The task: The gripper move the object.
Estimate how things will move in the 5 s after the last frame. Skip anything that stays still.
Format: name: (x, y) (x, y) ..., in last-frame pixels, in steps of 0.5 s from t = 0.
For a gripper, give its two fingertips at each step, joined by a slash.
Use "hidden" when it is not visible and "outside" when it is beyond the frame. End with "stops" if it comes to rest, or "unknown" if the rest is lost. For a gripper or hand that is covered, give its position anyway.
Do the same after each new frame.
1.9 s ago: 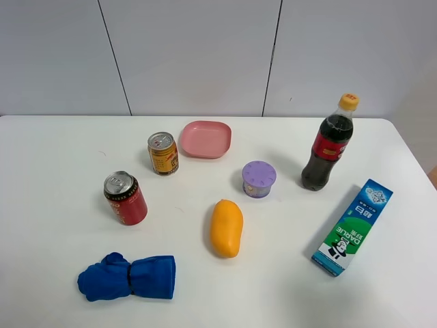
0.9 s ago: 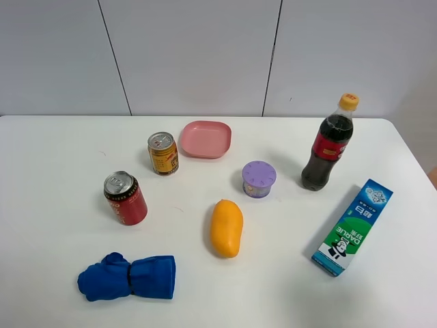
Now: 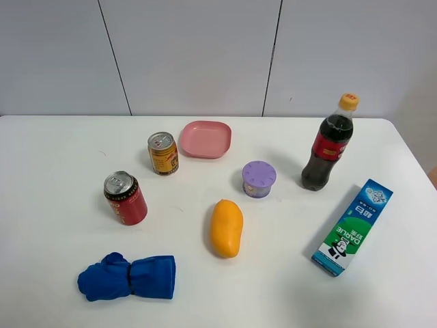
gold drink can: (163, 154) (163, 154) (163, 154) (163, 154) (163, 154) (163, 154) (163, 154) (184, 136) (204, 119) (216, 105) (210, 118)
black robot gripper: outside (59, 96)/(63, 86) (143, 120)/(150, 112) (160, 126)/(166, 119) (167, 148)/(173, 141) (175, 158)/(179, 150) (173, 167)/(178, 159) (194, 149)/(200, 141) (214, 130)/(221, 122) (226, 117)/(233, 110) (218, 131)/(225, 125)

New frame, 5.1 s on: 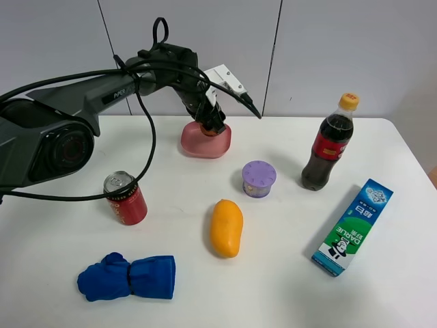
gold drink can: (208, 121) (198, 126) (200, 128) (202, 130) stops
black robot gripper: (216, 133)/(224, 128) (207, 137)/(214, 132) (207, 138)/(215, 134) (208, 139)/(217, 136) (208, 140)/(218, 137) (204, 93)/(210, 88) outside outside outside outside outside

